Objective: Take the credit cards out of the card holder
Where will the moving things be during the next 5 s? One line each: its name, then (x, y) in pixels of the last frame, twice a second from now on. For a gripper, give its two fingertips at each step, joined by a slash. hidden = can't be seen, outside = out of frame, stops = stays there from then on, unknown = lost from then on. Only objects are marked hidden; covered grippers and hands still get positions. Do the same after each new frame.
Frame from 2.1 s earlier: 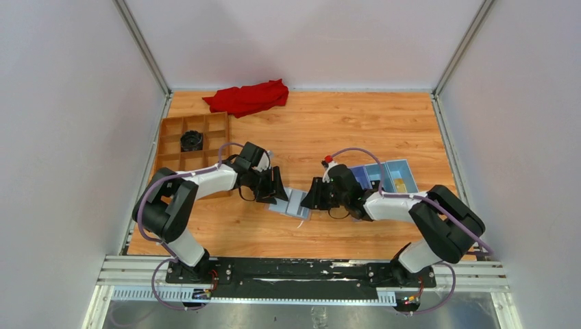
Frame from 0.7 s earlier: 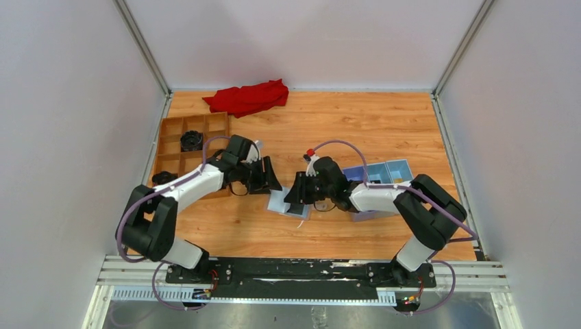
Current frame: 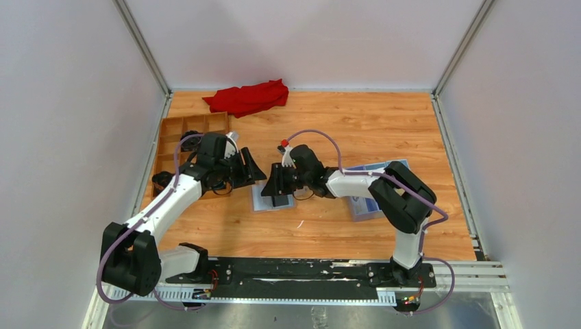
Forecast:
light blue card holder: (274, 197) (274, 197) (274, 197) (276, 196) (279, 195) (280, 195) (281, 195) (283, 197) (288, 201) (296, 203) (296, 203)
white credit card: hidden hidden hidden hidden hidden hidden (276, 194) (277, 195) (283, 198) (290, 201) (290, 201)
robot's left gripper: (255, 181)/(265, 176) (254, 181)/(264, 176) (254, 197)/(265, 192) (257, 196)/(266, 190) (258, 196)/(267, 190) (260, 196)/(269, 191) (261, 197)/(270, 191) (262, 197)/(270, 192) (262, 197)/(270, 192) (261, 197)/(270, 192) (279, 192)/(287, 188)
robot's right gripper: (261, 194)/(267, 194) (260, 204)/(266, 203) (265, 198)/(271, 197) (266, 197)/(271, 197) (272, 195)/(278, 194) (272, 194)/(278, 194) (274, 194)/(275, 194) (280, 194)/(280, 194) (288, 199)/(288, 199) (297, 200)/(297, 200) (296, 200)/(296, 200)

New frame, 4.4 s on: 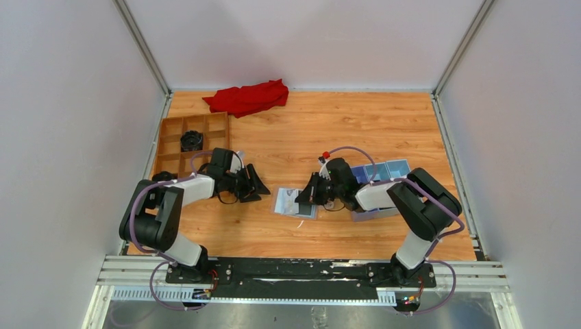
white credit card: (290, 201) (290, 201) (290, 201) (292, 204) (294, 207) (295, 208) (294, 208) (294, 208) (300, 203) (320, 184) (350, 180)
robot's left gripper: (261, 197)/(269, 192) (278, 194)/(286, 190) (283, 195)/(291, 191) (283, 195)/(291, 190) (284, 195)/(291, 190) (284, 196)/(291, 192) (283, 200)/(291, 196) (282, 203)/(290, 198) (280, 207)/(288, 203) (282, 205)/(289, 200) (284, 197)/(292, 193)
robot's right gripper: (296, 200)/(296, 200) (296, 200)/(296, 200) (296, 200)/(296, 200) (298, 204)/(298, 204) (300, 206)/(300, 206) (300, 207)/(300, 207) (297, 203)/(297, 203) (296, 203)/(296, 203) (300, 208)/(300, 208) (316, 192)/(316, 192) (361, 178)/(361, 178)

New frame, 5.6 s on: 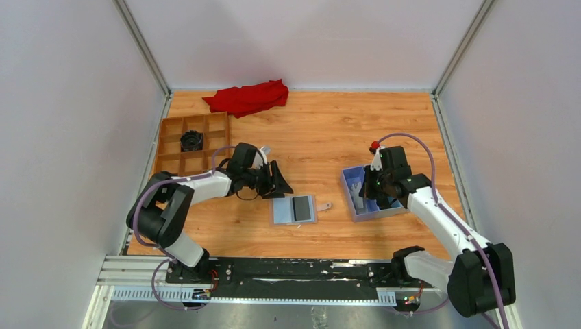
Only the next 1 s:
robot's left gripper: (285, 195)/(293, 191) (288, 187)/(296, 182) (291, 161)/(300, 158)
robot's right gripper: (361, 194)/(361, 194) (356, 191)/(374, 191) (363, 162)/(386, 160)

